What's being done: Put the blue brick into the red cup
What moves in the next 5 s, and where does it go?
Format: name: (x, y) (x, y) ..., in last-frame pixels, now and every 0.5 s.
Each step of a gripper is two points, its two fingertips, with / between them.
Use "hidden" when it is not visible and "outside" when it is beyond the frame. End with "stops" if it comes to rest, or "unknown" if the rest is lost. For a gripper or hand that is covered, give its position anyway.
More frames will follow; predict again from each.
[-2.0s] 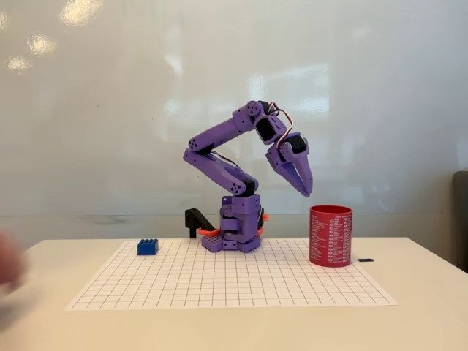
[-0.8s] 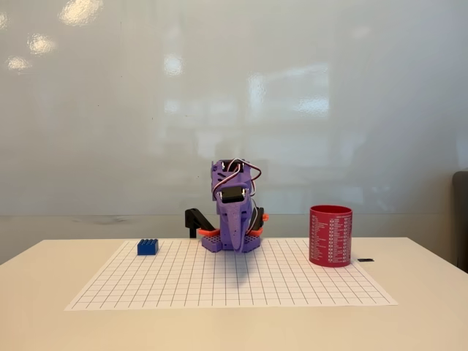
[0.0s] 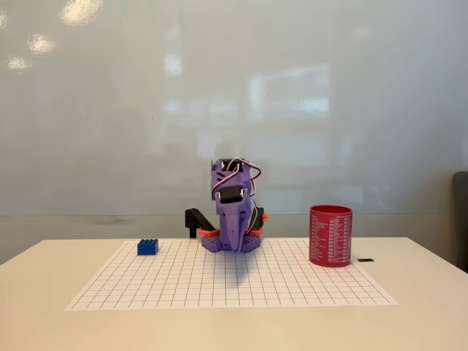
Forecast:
blue brick: (148, 247) (148, 247) (148, 247) (148, 247) (148, 247) (148, 247) (150, 247) (153, 246) (135, 221) (150, 189) (246, 195)
gripper: (238, 254)/(238, 254) (215, 196)/(215, 196) (141, 207)/(141, 207) (149, 223)/(143, 222) (156, 231)/(143, 229) (169, 238)/(129, 235) (172, 249)/(127, 250) (166, 256)/(154, 256) (135, 229)/(122, 226) (141, 201)/(124, 197) (275, 207)/(273, 204)

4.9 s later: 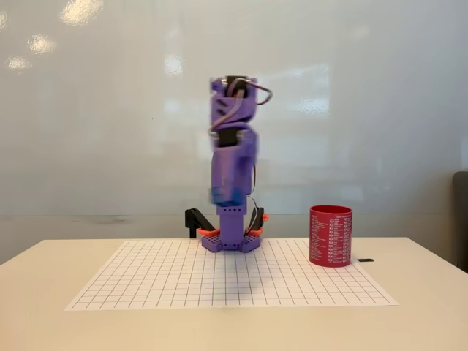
blue brick: (227, 196) (325, 190) (333, 195) (337, 212) hidden hidden hidden hidden hidden hidden hidden
gripper: (243, 208)/(236, 205) (329, 198)/(341, 196) (330, 202)/(345, 201) (331, 199)/(357, 196) (327, 181)/(391, 169) (335, 198)/(351, 195) (345, 210)/(345, 210) (211, 228)/(211, 228) (201, 173)/(201, 173) (240, 211)/(240, 211) (242, 259)/(242, 259)

